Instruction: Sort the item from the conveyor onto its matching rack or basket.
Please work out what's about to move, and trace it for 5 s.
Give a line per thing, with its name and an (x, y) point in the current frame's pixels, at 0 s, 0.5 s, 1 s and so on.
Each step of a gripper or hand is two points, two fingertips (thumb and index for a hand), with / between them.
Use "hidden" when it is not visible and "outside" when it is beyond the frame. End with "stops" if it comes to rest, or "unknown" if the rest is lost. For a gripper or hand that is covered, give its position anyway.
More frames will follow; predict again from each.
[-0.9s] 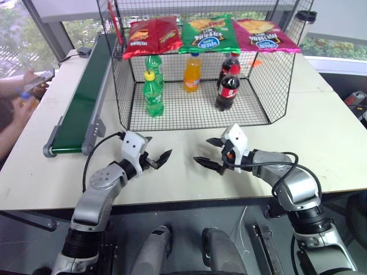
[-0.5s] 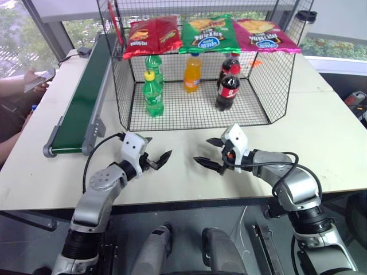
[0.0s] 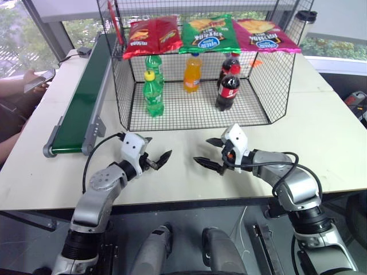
orange soda bottle with blue cap: hidden (28, 109) (78, 45) (92, 39) (86, 53) (79, 68) (70, 84) (58, 106) (60, 110) (123, 115) (177, 143)
left gripper: (153, 137)/(172, 150) (154, 138)/(174, 151) (154, 138)/(174, 151) (155, 138)/(175, 150) (115, 134)/(139, 141) (66, 129)/(93, 129) (45, 124)/(75, 122) (44, 122)/(77, 119) (53, 116)/(86, 112) (119, 119)/(146, 128) (175, 139)/(192, 160)
right gripper: (206, 140)/(193, 158) (205, 141)/(193, 158) (205, 141)/(192, 159) (205, 142)/(192, 159) (198, 136)/(186, 156) (189, 129)/(179, 154) (186, 126)/(176, 152) (187, 126)/(177, 152) (188, 128)/(179, 154) (189, 128)/(179, 154) (187, 123)/(177, 149)
hand on the left: outside (19, 105)/(33, 101) (64, 35)/(77, 28) (61, 18)/(74, 23) outside outside outside outside outside outside outside

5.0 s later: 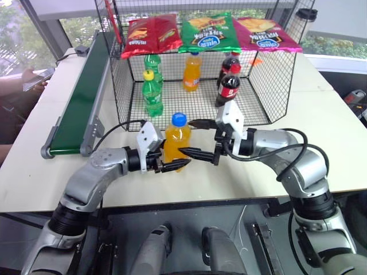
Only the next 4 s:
orange soda bottle with blue cap: (177, 143) (184, 142) (186, 141) (191, 117) (194, 98) (196, 93) stops
left gripper: (175, 139)/(192, 160) (182, 139)/(198, 159) (182, 131)/(201, 154) (153, 126)/(171, 145) (141, 125)/(162, 137) (138, 125)/(161, 133) (140, 125)/(162, 134) (142, 125)/(165, 134) (143, 131)/(165, 142)
right gripper: (187, 123)/(177, 149) (186, 123)/(174, 145) (186, 122)/(174, 142) (196, 100)/(180, 115) (203, 85)/(185, 94) (206, 81)/(186, 87) (209, 77)/(187, 83) (213, 90)/(193, 98) (202, 121)/(190, 142)

